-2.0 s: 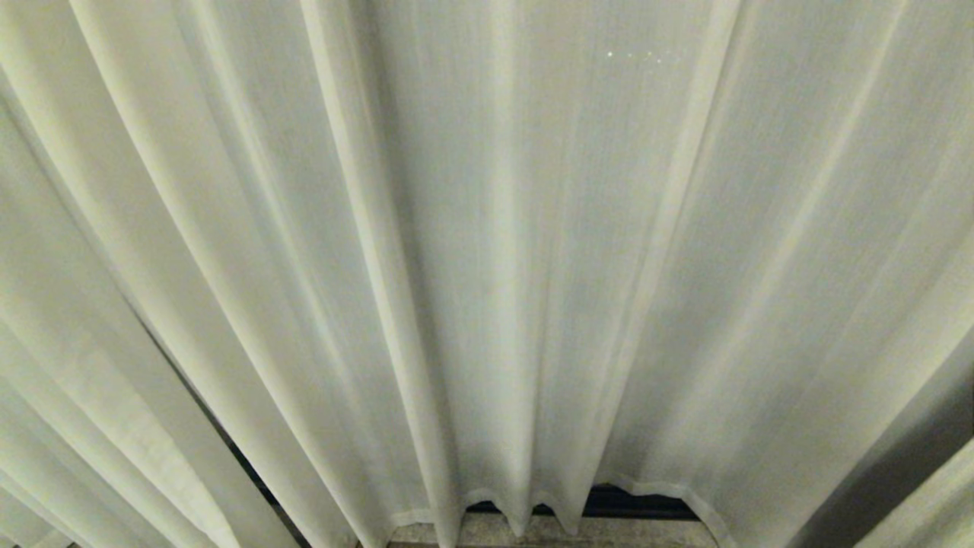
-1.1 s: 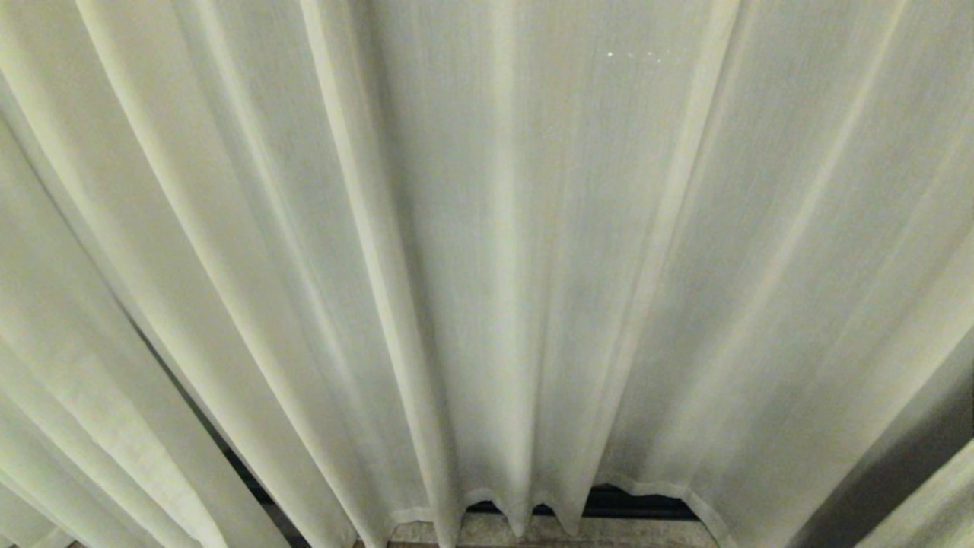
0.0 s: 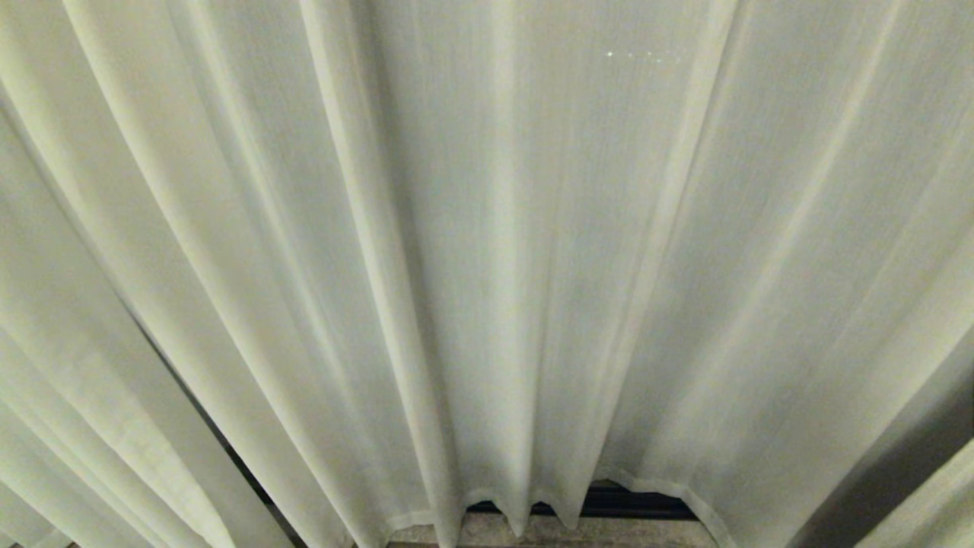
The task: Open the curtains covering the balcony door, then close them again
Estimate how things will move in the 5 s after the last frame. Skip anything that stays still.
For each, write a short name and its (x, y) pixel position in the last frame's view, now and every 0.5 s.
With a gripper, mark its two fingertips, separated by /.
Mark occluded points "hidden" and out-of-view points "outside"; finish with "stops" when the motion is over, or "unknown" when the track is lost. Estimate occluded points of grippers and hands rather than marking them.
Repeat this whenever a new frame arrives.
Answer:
white sheer curtain: (508, 244) (491, 248) (469, 254) (460, 257) stops
thick beige curtain: (934, 510) (927, 503) (914, 483) (907, 469) stops

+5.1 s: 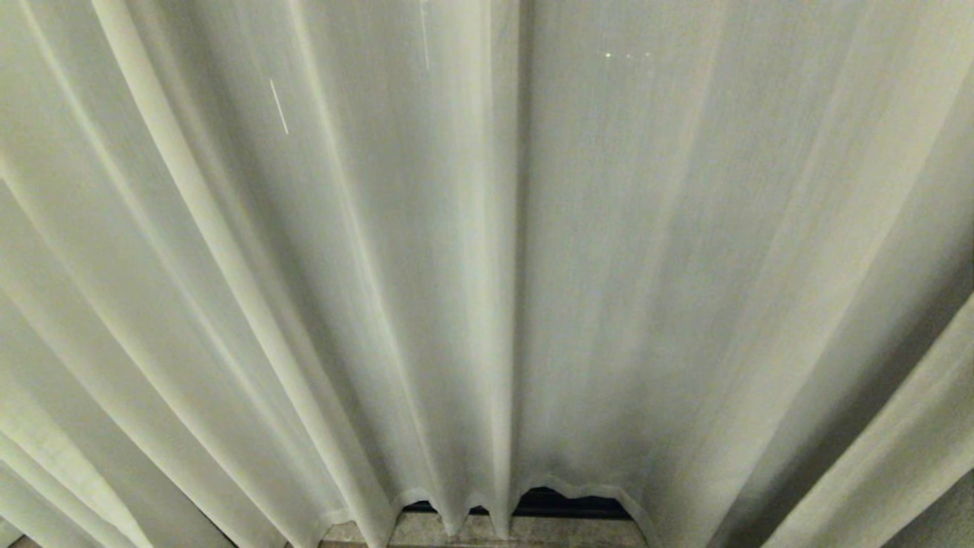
thick beige curtain: (904, 464) (904, 464) (901, 461) (897, 456) (894, 451) (900, 457) (903, 457) (895, 435) (885, 406) (876, 376) (856, 346)

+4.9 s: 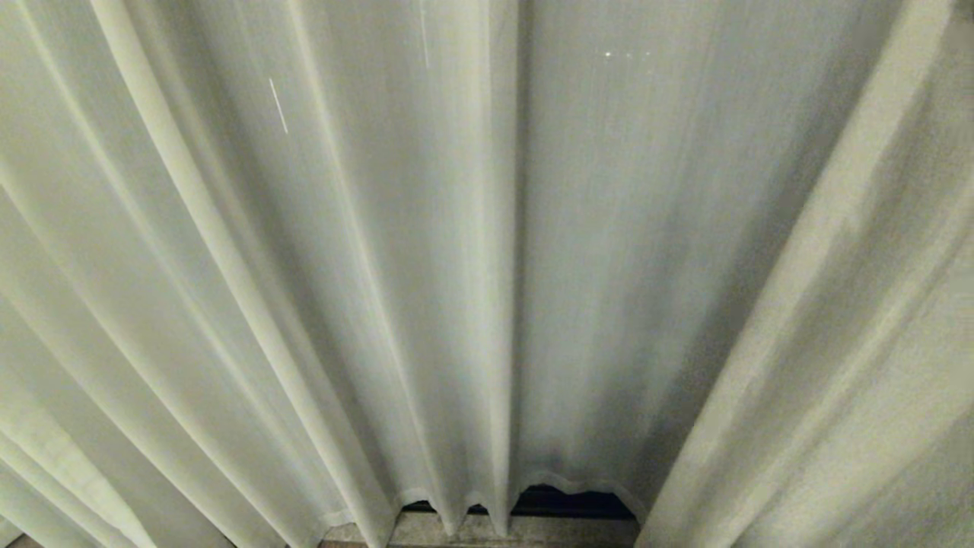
thick beige curtain: (860, 350) (834, 318) (807, 300) (795, 296) (784, 291) (773, 289) (763, 286) (753, 283) (743, 281) (735, 280) (727, 279)
right gripper: outside outside outside outside (659, 37)/(657, 52) (633, 38)/(632, 53) (600, 46)/(599, 61) (561, 62)/(561, 78) (527, 73)/(527, 88) (501, 73)/(501, 88) (475, 73)/(475, 88)

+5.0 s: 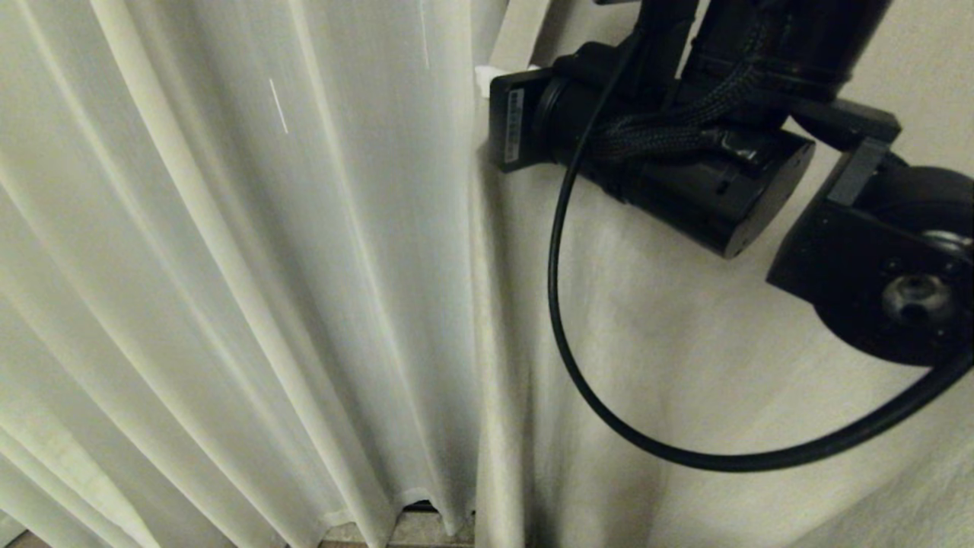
thick beige curtain: (727, 279) (720, 278) (712, 277) (706, 276) (709, 277) (739, 288) (801, 334) (874, 408) (927, 491) (921, 479) (903, 460)
right gripper: (475, 73)/(475, 88) (457, 88)/(458, 104) (440, 99)/(441, 114) (432, 104)/(433, 119) (444, 108)/(446, 123) (524, 101)/(525, 116) (733, 99)/(731, 114) (928, 149)/(925, 164) outside outside outside

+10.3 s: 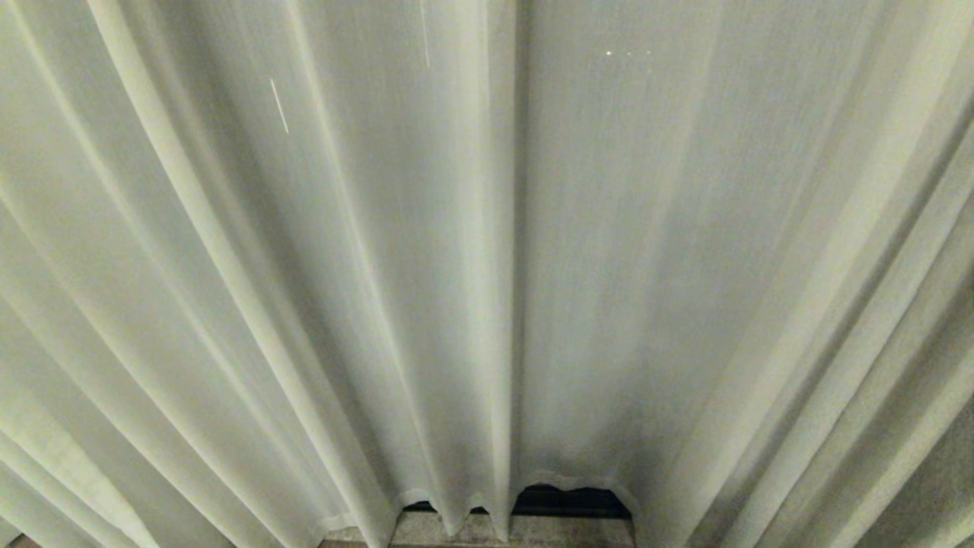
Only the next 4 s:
thick beige curtain: (906, 438) (891, 391) (848, 329) (819, 311) (801, 301) (786, 294) (773, 289) (771, 287) (782, 289)

